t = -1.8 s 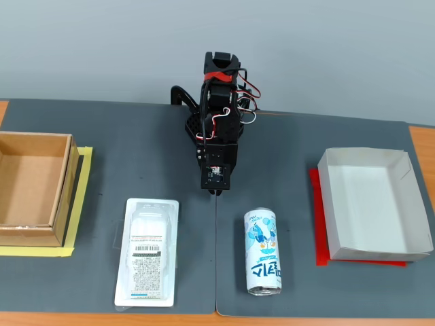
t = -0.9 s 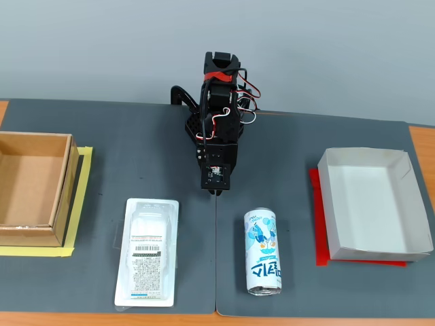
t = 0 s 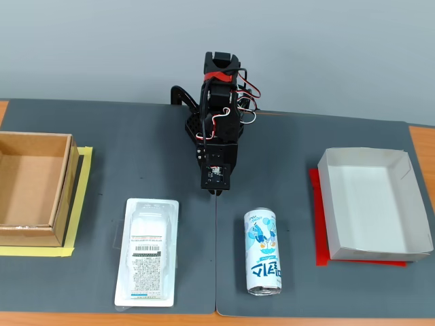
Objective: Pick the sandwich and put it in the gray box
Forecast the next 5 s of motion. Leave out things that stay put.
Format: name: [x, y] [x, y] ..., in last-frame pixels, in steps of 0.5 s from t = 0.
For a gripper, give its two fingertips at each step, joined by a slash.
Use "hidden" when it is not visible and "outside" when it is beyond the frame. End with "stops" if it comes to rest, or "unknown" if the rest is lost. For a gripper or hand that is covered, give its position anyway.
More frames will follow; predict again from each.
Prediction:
gripper: [213, 195]/[213, 195] [214, 192]/[214, 192] [213, 188]/[212, 188] [191, 199]/[191, 199] [173, 214]/[173, 214] [164, 224]/[163, 224] [163, 226]/[153, 225] [164, 228]/[130, 229] [161, 239]/[128, 241] [164, 242]/[131, 244] [163, 243]/[142, 244]

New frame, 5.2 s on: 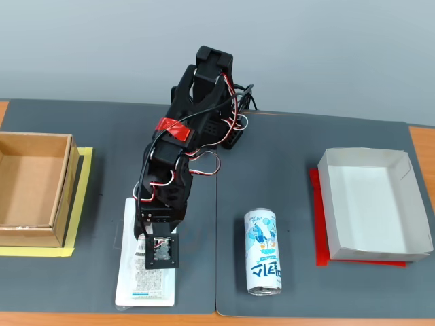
sandwich in white plastic package: [147, 251] [168, 250] [189, 249] [235, 237] [298, 218] [361, 199] [383, 212] [396, 221] [394, 223] [385, 225] [385, 224]
gripper: [160, 241]/[151, 241] [155, 234]/[146, 234] [182, 233]/[173, 234] [240, 216]/[232, 218] [315, 190]/[309, 194] [354, 178]/[349, 183] [379, 192]/[376, 198] [405, 202]/[403, 209] [403, 204]/[401, 210] [388, 202]/[382, 218] [388, 202]/[383, 215]

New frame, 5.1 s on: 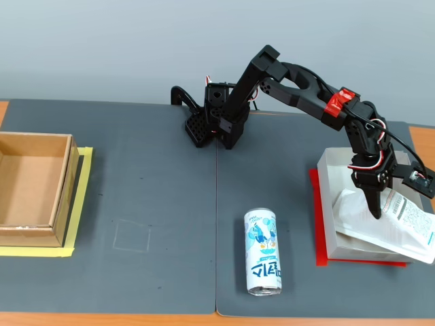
gripper: [388, 202]/[383, 215] [391, 195]/[381, 221] [399, 186]/[388, 207] [328, 204]/[327, 204] [237, 197]/[237, 197] [215, 190]/[215, 190] stops

